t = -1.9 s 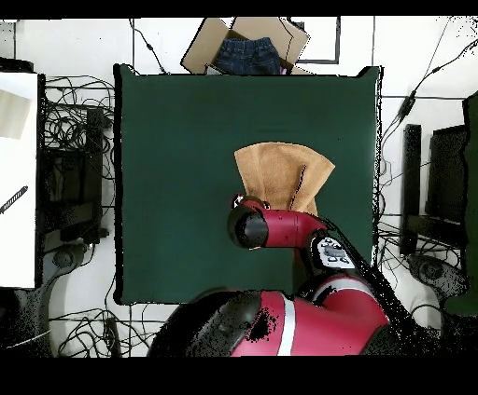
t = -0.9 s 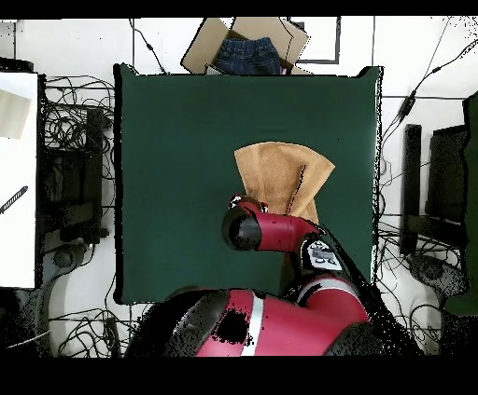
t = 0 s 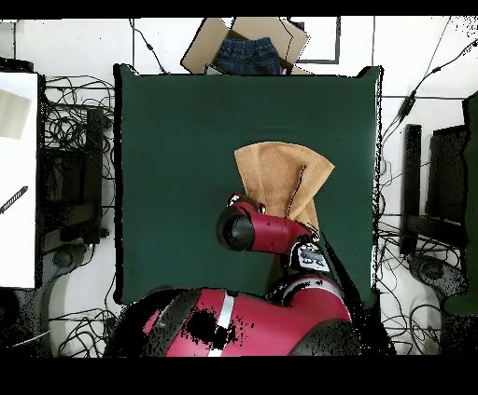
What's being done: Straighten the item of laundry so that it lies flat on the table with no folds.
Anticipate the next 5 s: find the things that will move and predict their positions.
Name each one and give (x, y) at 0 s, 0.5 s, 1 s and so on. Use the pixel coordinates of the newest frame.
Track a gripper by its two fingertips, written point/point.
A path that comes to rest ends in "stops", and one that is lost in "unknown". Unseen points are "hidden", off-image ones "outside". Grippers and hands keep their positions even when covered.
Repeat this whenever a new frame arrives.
tan towel: (282, 193) (282, 193) (282, 193) (282, 193) (282, 193) (271, 193) (250, 193) (243, 194) (238, 196) (210, 208) (208, 209)
gripper: (251, 198)/(251, 198) (251, 198)/(251, 198) (250, 198)/(251, 198) (250, 198)/(250, 198) (250, 198)/(250, 198) (247, 196)/(247, 196) (223, 193)/(223, 193) (211, 199)/(211, 199) (211, 201)/(211, 201) (181, 215)/(181, 215) (185, 218)/(185, 218)

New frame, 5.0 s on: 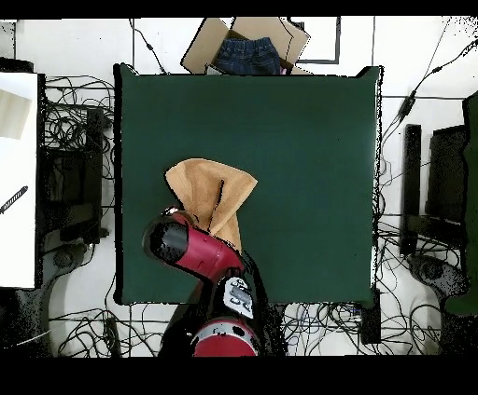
tan towel: (208, 209) (209, 209) (209, 209) (203, 232) (204, 240) (229, 234) (275, 226) (288, 233) (305, 230) (338, 215) (348, 202)
gripper: (187, 218)/(188, 218) (189, 218)/(190, 218) (192, 218)/(192, 218) (185, 243)/(186, 243) (191, 246)/(191, 246) (262, 224)/(262, 224) (299, 226)/(299, 226) (316, 245)/(316, 245) (330, 242)/(330, 242) (358, 228)/(358, 228) (370, 214)/(371, 215)

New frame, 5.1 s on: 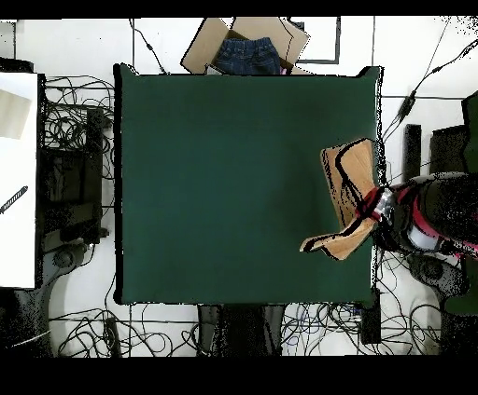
tan towel: (349, 199) (353, 186) (351, 186) (341, 187) (308, 189) (282, 192) stops
gripper: (371, 214)/(371, 214) (370, 201)/(370, 201) (358, 203)/(359, 203) (333, 204)/(334, 205) (285, 201)/(285, 201) (256, 196)/(256, 196) (251, 188)/(265, 190) (254, 190)/(268, 193) (252, 192)/(267, 196) (241, 196)/(256, 200) (238, 202)/(252, 206)

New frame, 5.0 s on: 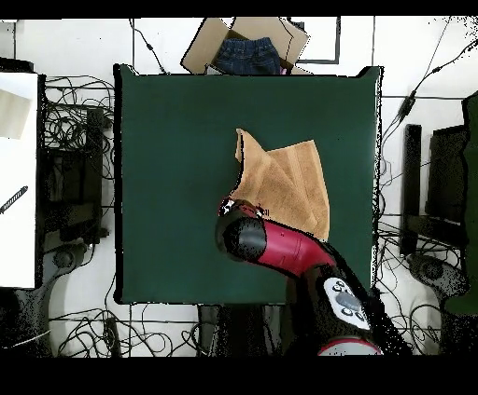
tan towel: (282, 188) (282, 188) (282, 188) (282, 188) (282, 187) (282, 186) (282, 186) (282, 186) (280, 186) (269, 192) (261, 200)
gripper: (238, 202)/(252, 206) (252, 205)/(265, 210) (255, 195)/(268, 200) (249, 187)/(262, 192) (251, 188)/(264, 193) (257, 187)/(269, 192) (262, 189)/(268, 191) (266, 190)/(266, 190) (263, 191)/(263, 191) (245, 205)/(245, 205) (236, 222)/(236, 222)

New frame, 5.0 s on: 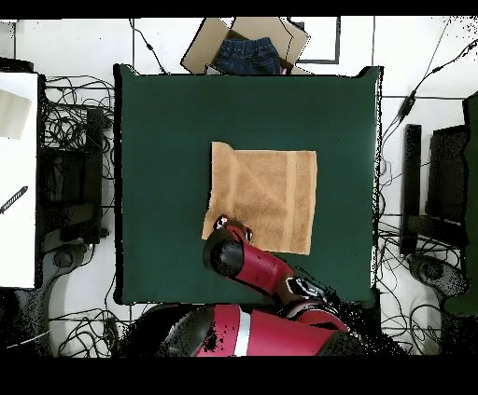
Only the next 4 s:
gripper: (236, 222)/(236, 222) (236, 226)/(236, 226) (231, 222)/(242, 229) (222, 227)/(235, 234) (229, 225)/(242, 233) (258, 204)/(272, 211) (262, 197)/(275, 204) (262, 194)/(276, 202) (263, 192)/(278, 199)

